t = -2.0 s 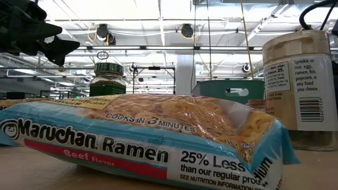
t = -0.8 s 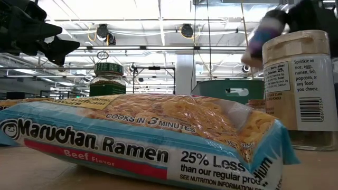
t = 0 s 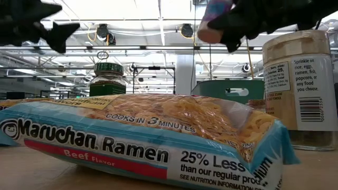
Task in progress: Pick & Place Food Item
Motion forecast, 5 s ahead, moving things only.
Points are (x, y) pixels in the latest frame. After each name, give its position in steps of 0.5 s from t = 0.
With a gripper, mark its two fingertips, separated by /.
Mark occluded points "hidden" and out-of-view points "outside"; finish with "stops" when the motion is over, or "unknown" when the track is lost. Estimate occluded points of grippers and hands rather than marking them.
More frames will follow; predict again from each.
purple-labeled garlic powder bottle: (217, 15) (202, 40) (202, 40) (203, 40) (204, 42) (204, 39) (204, 39) (205, 40) (206, 42) (194, 24) (167, 32)
robot's left gripper: (79, 23)/(60, 5) (87, 15)/outside (149, 7)/outside (203, 11)/outside (206, 22)/(214, 5) (191, 17)/outside (205, 19)/outside (209, 35)/(218, 17) (213, 30)/(218, 17) (202, 14)/(207, 3) (164, 19)/(170, 15)
robot's right gripper: (207, 28)/(203, 37) (196, 51)/(195, 58) (195, 51)/(194, 58) (197, 53)/(195, 59) (197, 55)/(196, 61) (197, 51)/(195, 58) (198, 54)/(196, 59) (198, 54)/(196, 60) (199, 57)/(198, 63) (200, 50)/(198, 59) (212, 32)/(208, 45)

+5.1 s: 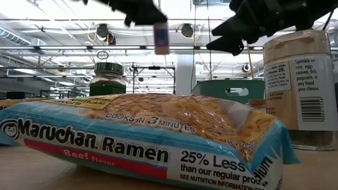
purple-labeled garlic powder bottle: (161, 35) (142, 83) hidden hidden hidden hidden hidden hidden hidden hidden hidden
tan furikake seasoning jar: (300, 91) (300, 91) (300, 91) (300, 91) (300, 91) (300, 91) (300, 91) (302, 91) (309, 89) (314, 89) (317, 89)
robot's left gripper: (160, 25)/(166, 21) (142, 76)/(149, 74) (141, 94)/(148, 92) (134, 99)/(142, 98) (136, 98)/(146, 97) (135, 93)/(147, 92) (138, 61)/(150, 57) (147, 47)/(157, 40) (150, 46)/(159, 37) (152, 43)/(160, 33) (153, 43)/(161, 32)
robot's right gripper: (212, 31)/(208, 45) (210, 34)/(208, 46) (210, 35)/(208, 46) (210, 35)/(208, 47) (210, 35)/(208, 47) (210, 35)/(208, 47) (211, 38)/(209, 51) (210, 53)/(205, 65) (223, 89)/(216, 94) (212, 62)/(206, 68) (257, 43)/(250, 55)

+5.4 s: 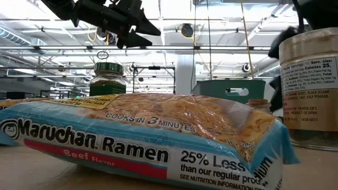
small glass jar with cork: (259, 117) (259, 117) (258, 117) (247, 87) (219, 52) (191, 51) (181, 55) (179, 53) stops
robot's left gripper: (153, 43)/(161, 33) (153, 44)/(161, 34) (153, 44)/(161, 34) (159, 36)/(165, 20) (174, 26)/(179, 9) (179, 26)/(183, 9) (180, 46)/(191, 29) (181, 45)/(185, 37) (182, 44)/(184, 36) (180, 47)/(180, 39) (182, 44)/(182, 37)
robot's right gripper: (280, 99)/(268, 105) (270, 122)/(255, 124) (256, 126)/(247, 126) (242, 88)/(237, 92) (215, 49)/(213, 55) (186, 64)/(187, 65) (177, 61)/(180, 61) stops

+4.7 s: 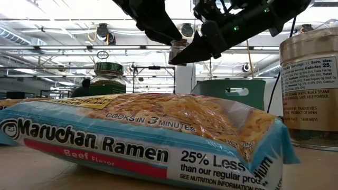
small glass jar with cork: (178, 52) (178, 52) (179, 53) (179, 54) (174, 37) (172, 57) hidden hidden hidden hidden hidden
robot's left gripper: (181, 46)/(181, 38) (182, 44)/(182, 37) (183, 48)/(183, 43) (185, 50)/(186, 47) (178, 33)/(180, 29) (175, 54)/(179, 51) (181, 90)/(186, 87) (180, 102)/(186, 100) (177, 102)/(185, 101) (178, 99)/(186, 97) (169, 54)/(174, 49)
robot's right gripper: (176, 61)/(179, 61) (176, 61)/(179, 62) (176, 61)/(179, 62) (177, 62)/(180, 63) (181, 62)/(183, 65) (196, 29)/(196, 37) (202, 29)/(203, 37) (203, 30)/(203, 38) (203, 30)/(203, 38) (203, 30)/(203, 38) (214, 22)/(211, 32)

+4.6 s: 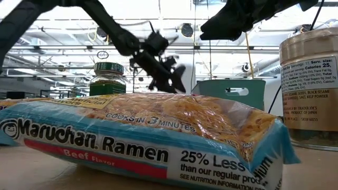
tan furikake seasoning jar: (318, 90) (318, 90) (318, 90) (318, 90) (318, 90) (314, 89) (309, 88) (271, 26) (207, 38) (190, 48) (187, 51)
robot's left gripper: (179, 93)/(186, 91) (166, 42)/(170, 37) (132, 21)/(135, 14) (126, 20)/(129, 12) (126, 20)/(129, 12) (126, 20)/(129, 11) (127, 22)/(130, 13) (132, 23)/(134, 12) (163, 13)/outside (182, 38)/(184, 23) (187, 39)/(190, 26)
robot's right gripper: (203, 30)/(203, 38) (215, 14)/(212, 25) (255, 4)/(241, 17) outside/(329, 62) outside/(315, 110) outside/(304, 130) (326, 125)/(283, 124) (271, 39)/(255, 54) (201, 56)/(203, 61) (190, 71)/(194, 75) (190, 69)/(193, 73)

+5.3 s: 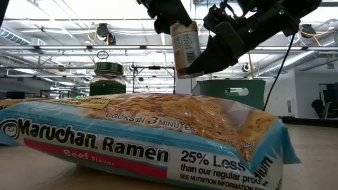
tan furikake seasoning jar: (187, 50) (175, 35) (151, 39) (156, 84) hidden hidden hidden hidden hidden hidden hidden
robot's left gripper: (189, 39)/(191, 26) (175, 22)/(178, 10) (150, 31)/(156, 26) (155, 78)/(163, 74) (157, 96)/(165, 93) (155, 96)/(168, 93) (149, 57)/(159, 50) (144, 28)/(148, 14) (117, 29)/(119, 13) (117, 35)/(120, 19) (117, 32)/(120, 16)
robot's right gripper: (190, 69)/(193, 73) (190, 61)/(194, 67) (204, 29)/(200, 46) (206, 28)/(200, 46) (206, 28)/(200, 46) (206, 28)/(200, 46) (208, 32)/(202, 49) (206, 24)/(204, 50) (212, 4)/(203, 36) (207, 16)/(204, 46) (211, 30)/(205, 53)

